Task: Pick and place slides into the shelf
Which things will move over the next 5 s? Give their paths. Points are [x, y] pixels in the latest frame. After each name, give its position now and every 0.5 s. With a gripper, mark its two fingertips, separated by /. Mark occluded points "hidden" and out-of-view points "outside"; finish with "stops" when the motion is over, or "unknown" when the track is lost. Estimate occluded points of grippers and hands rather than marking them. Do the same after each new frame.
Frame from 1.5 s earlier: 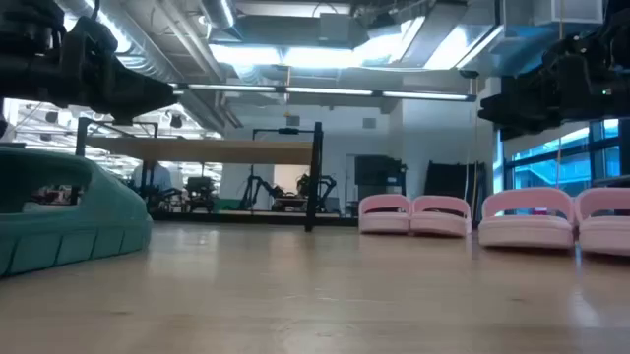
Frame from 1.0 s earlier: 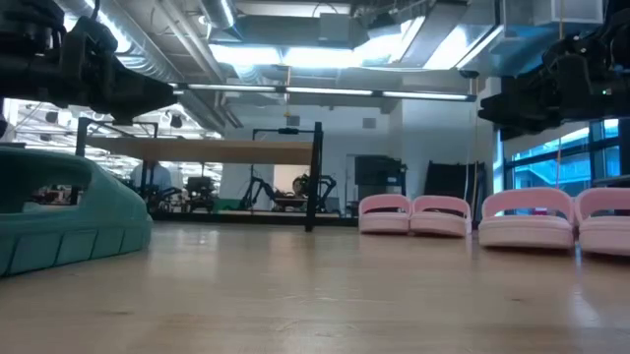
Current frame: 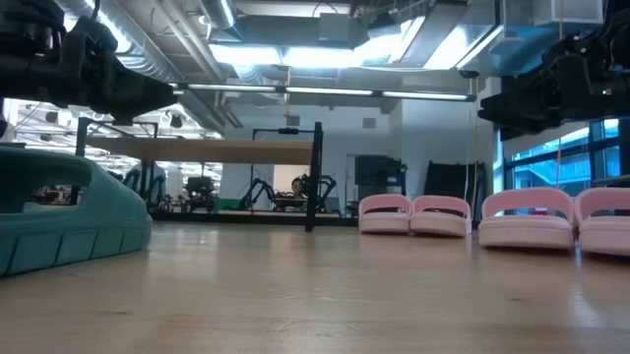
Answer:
robot's left gripper: [177, 100]/[172, 92] [177, 100]/[172, 92] [177, 100]/[172, 92] [177, 100]/[173, 92] [177, 100]/[173, 92] [178, 95]/[175, 88] [176, 66]/[170, 56] outside [188, 24]/[164, 23] [62, 66]/outside outside

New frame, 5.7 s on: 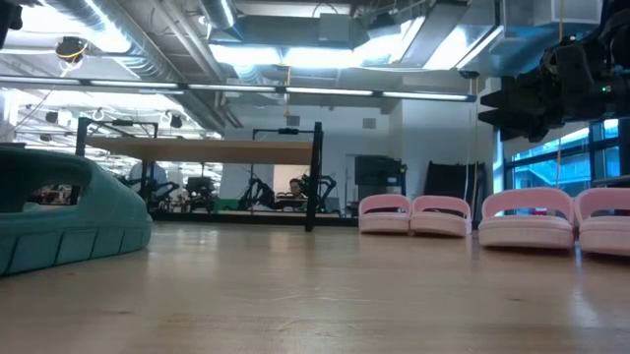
green slide sandal: hidden hidden hidden hidden [85, 161] [102, 151] [97, 161] [89, 174] [91, 180] [92, 182] [88, 190]
green slide sandal: [67, 210] [67, 210] [83, 212] [104, 215] [118, 216] [124, 215] stops
robot's left gripper: outside outside outside [75, 150]/[74, 150] [146, 146]/[146, 146] [137, 158]/[137, 158] [142, 156]/[142, 156] [127, 175]/[127, 175] [140, 175]/[140, 175] [143, 176]/[143, 176] [125, 190]/[125, 190]

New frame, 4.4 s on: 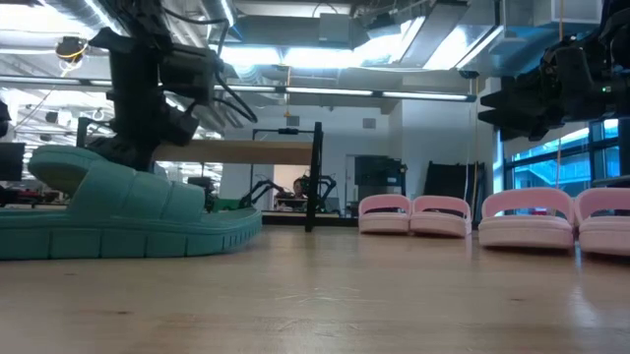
green slide sandal: [93, 180] [89, 188] [84, 197] [91, 206] [91, 206] [91, 206] [91, 206] [91, 206] [93, 206] [94, 206] hidden
robot's left gripper: [143, 175]/[143, 175] [129, 191]/[129, 191] [130, 190]/[129, 192] [134, 187]/[126, 196] [145, 179]/[134, 188] [119, 187]/[110, 180] [71, 194]/[64, 187] [68, 196]/[63, 192] [67, 208]/[61, 211] [66, 212]/[60, 220] [81, 213]/[79, 223]

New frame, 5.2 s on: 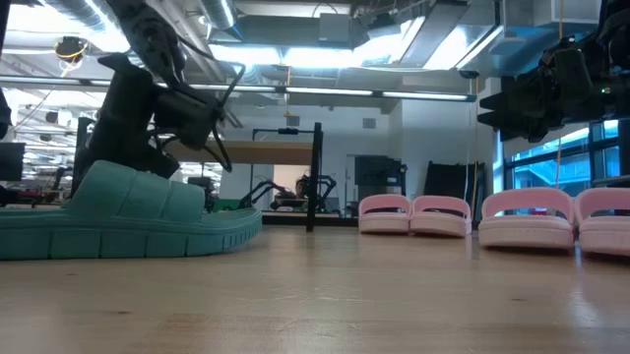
green slide sandal: [124, 215] [124, 215] [124, 215] [124, 215] [124, 215] [129, 215] [139, 211] [146, 199] [156, 187] [136, 196] [125, 205]
robot's left gripper: [88, 209]/[88, 220] [76, 209]/[74, 219] [110, 198]/[104, 206] [136, 147]/[115, 147] [117, 129]/[77, 132] [150, 172]/[120, 191] [167, 172]/[150, 184] [189, 165]/[189, 166] [183, 164]/[183, 164] [156, 165]/[156, 165] [140, 177]/[140, 180]

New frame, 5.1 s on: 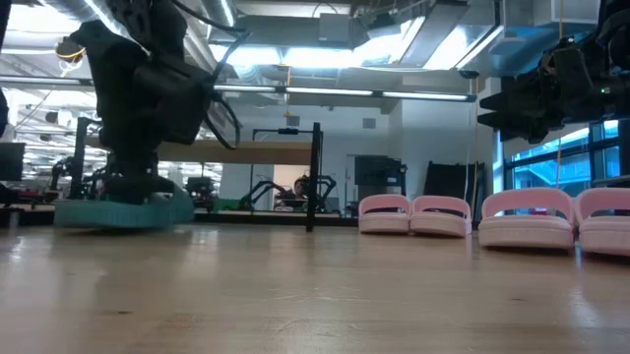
green slide sandal: [124, 206] [116, 209] [116, 209] [116, 209] [116, 209] [136, 209] [150, 209] [162, 209] [169, 209] stops
robot's left gripper: [140, 177]/[140, 181] [135, 175]/[135, 188] [133, 164]/[131, 182] [80, 145]/[46, 138] [45, 205]/[14, 207] [86, 210]/[70, 216] [115, 208]/[115, 214] [126, 206]/[132, 213] [126, 206]/[131, 213] [205, 172]/[208, 171] [282, 121]/[281, 120]

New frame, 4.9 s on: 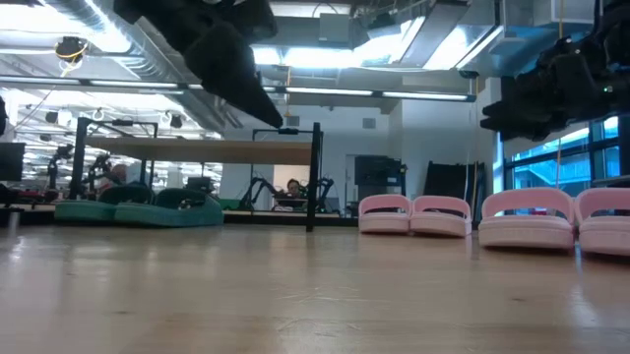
pink slide sandal: [440, 216] [440, 216] [440, 216] [440, 216] [442, 215] [410, 189] [354, 149] [297, 109] [260, 118] [261, 123] [263, 128]
robot's left gripper: [279, 124]/[277, 123] [302, 94]/[303, 92] [255, 64]/[256, 59] [234, 74]/[235, 67] [233, 76]/[235, 70] [233, 80]/[234, 74] [232, 79]/[234, 73] [218, 49]/[219, 41] [213, 65]/[215, 58] [213, 65]/[215, 58] [213, 71]/[214, 64]
robot's right gripper: [482, 113]/[480, 125] [473, 137]/[475, 138] [436, 145]/[441, 142] [444, 199]/[453, 188] [447, 206]/[453, 200] [443, 188]/[443, 187] [385, 68]/[385, 68] [309, 66]/[310, 66] [269, 107]/[269, 106] [276, 120]/[276, 120] [277, 125]/[281, 124]

